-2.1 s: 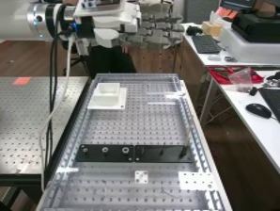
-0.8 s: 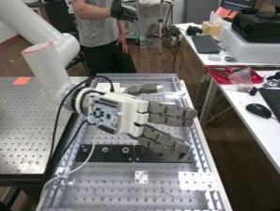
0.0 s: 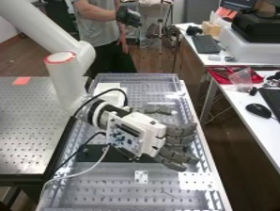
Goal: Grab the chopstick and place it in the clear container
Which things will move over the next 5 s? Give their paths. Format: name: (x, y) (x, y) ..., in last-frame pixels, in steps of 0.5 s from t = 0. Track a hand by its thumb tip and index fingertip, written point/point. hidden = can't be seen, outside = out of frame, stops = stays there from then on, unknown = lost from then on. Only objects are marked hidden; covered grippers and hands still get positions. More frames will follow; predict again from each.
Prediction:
white and grey robot hand: (176, 112)/(196, 125) (183, 118)/(200, 127) (186, 118)/(200, 124) (188, 118)/(201, 124) (188, 120)/(201, 125) (186, 119)/(202, 125) (186, 116)/(201, 122) (187, 115)/(200, 120) (188, 116)/(200, 120) (189, 117)/(199, 120) (190, 119)/(197, 121)
human hand with black glove on the left: (139, 15)/(141, 24) (143, 17)/(144, 25) (144, 17)/(146, 25) (144, 18)/(146, 26) (144, 18)/(146, 26) (144, 17)/(145, 25) (143, 16)/(145, 25) (144, 17)/(145, 25) (144, 17)/(146, 25) stops

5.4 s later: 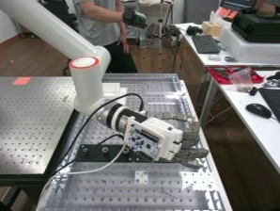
wooden chopstick: (189, 133) (186, 134) (190, 130) (197, 125) (195, 113) (185, 90) (174, 67) (166, 60) (159, 56) (156, 54) (154, 64)
white and grey robot hand: (191, 120)/(196, 122) (189, 121)/(192, 122) (193, 118)/(197, 118) (200, 113)/(206, 114) (199, 100)/(205, 102) (187, 76)/(193, 78) (176, 51)/(180, 55) (168, 44)/(172, 47) (160, 40)/(165, 42) (159, 39)/(164, 41) (158, 50)/(163, 50)
human hand with black glove on the left: (146, 18)/(147, 25) (146, 18)/(147, 25) (148, 16)/(149, 23) (150, 11)/(151, 18) (150, 8)/(151, 15) outside outside outside outside outside outside

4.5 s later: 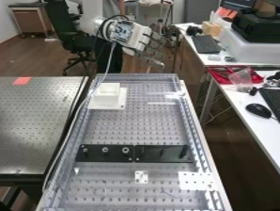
wooden chopstick: (156, 54) (154, 64) (157, 73) (159, 80) (161, 85) (161, 89) (161, 91) (161, 92) stops
white and grey robot hand: (159, 39)/(164, 41) (158, 50)/(163, 50) (162, 61)/(167, 61) (166, 70)/(171, 69) (169, 75)/(174, 74) (170, 80)/(176, 79) (171, 81)/(177, 79) (169, 73)/(177, 71) (168, 64)/(178, 62) (166, 56)/(178, 54) (166, 49)/(179, 47)
human hand with black glove on the left: outside outside (140, 2)/(141, 7) (142, 5)/(142, 10) (143, 6)/(143, 12) (143, 7)/(143, 13) (143, 7)/(143, 13) outside outside outside outside
bare human hand on the right: outside outside (120, 29)/(122, 35) (120, 30)/(123, 36) (121, 31)/(124, 36) outside outside outside outside outside (126, 19)/(129, 24)

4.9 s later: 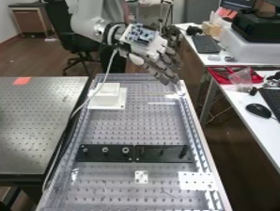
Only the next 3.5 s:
white and grey robot hand: (165, 49)/(178, 47) (169, 47)/(183, 51) (176, 49)/(199, 54) (178, 64)/(207, 69) (176, 51)/(209, 53) (181, 49)/(216, 48) (185, 48)/(220, 46) (186, 48)/(220, 46)
bare human hand on the right: (125, 21)/(128, 26) (129, 12)/(133, 16) (171, 37)/(177, 43) (192, 39)/(203, 43) (195, 43)/(205, 46) (192, 40)/(202, 43) (192, 38)/(201, 42) (193, 37)/(203, 41)

